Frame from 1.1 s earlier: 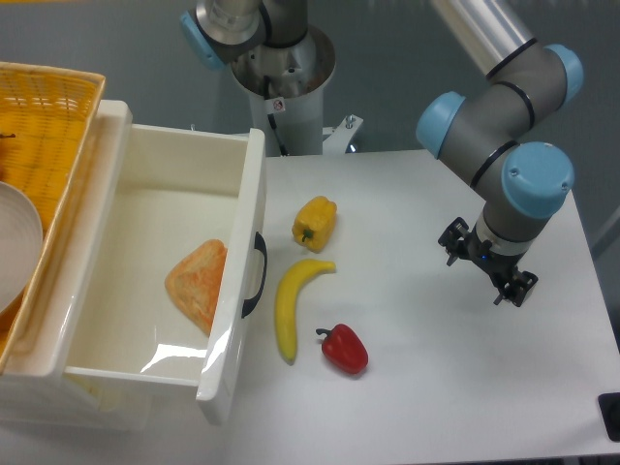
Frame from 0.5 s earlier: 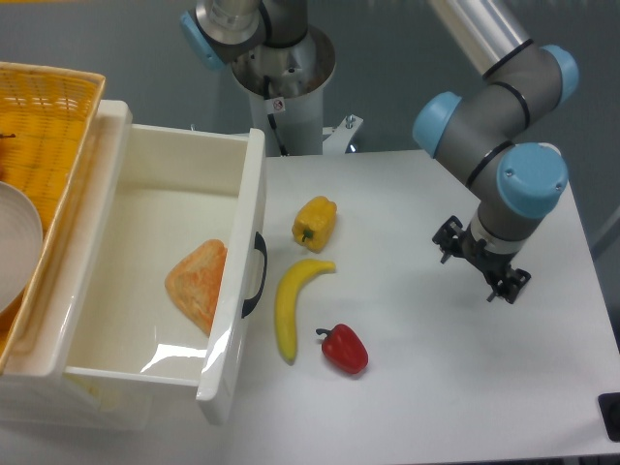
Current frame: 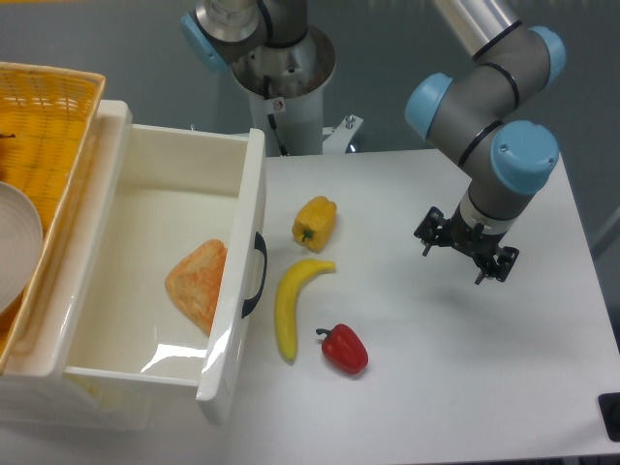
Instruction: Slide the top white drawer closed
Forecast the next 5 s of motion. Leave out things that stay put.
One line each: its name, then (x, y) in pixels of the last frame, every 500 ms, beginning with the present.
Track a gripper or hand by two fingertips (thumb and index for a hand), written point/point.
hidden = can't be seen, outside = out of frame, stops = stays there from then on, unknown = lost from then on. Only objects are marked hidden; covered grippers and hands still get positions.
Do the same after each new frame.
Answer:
top white drawer: (169, 265) (169, 265) (169, 265) (169, 265) (169, 265) (169, 265) (169, 265) (169, 265) (166, 265) (157, 265) (149, 262)
triangular orange bread: (200, 284) (200, 284) (200, 284) (200, 284) (200, 284) (200, 284) (200, 284) (200, 284) (196, 284) (184, 282) (171, 277)
gripper: (476, 277)/(428, 252) (455, 286)/(416, 272) (393, 296)/(391, 296) (340, 289)/(339, 289) (314, 279)/(313, 279) (294, 277)/(293, 277) (285, 278)/(284, 278) (276, 277)/(275, 277) (263, 274)/(262, 274) (250, 274)/(249, 273) (239, 265)/(237, 265)

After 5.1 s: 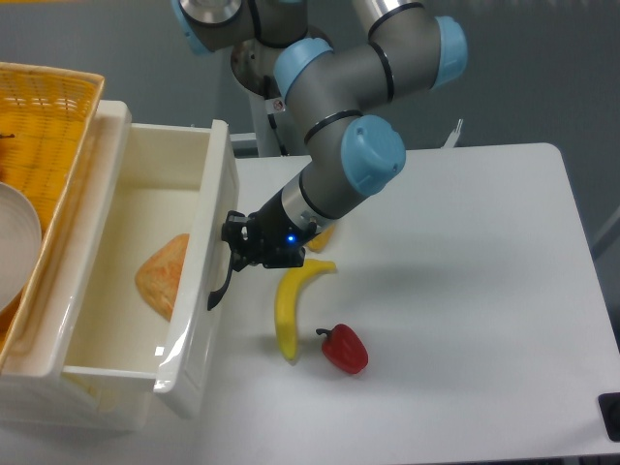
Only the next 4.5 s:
top white drawer: (148, 262) (135, 259) (122, 258) (107, 257) (95, 256) stops
triangular orange bread: (170, 277) (147, 275) (123, 273) (107, 271) hidden hidden hidden hidden hidden hidden
human hand: outside outside outside outside outside outside outside outside (138, 420)/(146, 406) (120, 318)/(126, 294)
gripper: (237, 265)/(236, 265) (216, 264)/(214, 263) (188, 263)/(186, 262) (169, 261)/(167, 260) (152, 258)/(150, 257) (148, 265)/(142, 261) (231, 279)/(201, 267) (369, 295)/(326, 283) (492, 267)/(438, 248) (520, 266)/(475, 235)

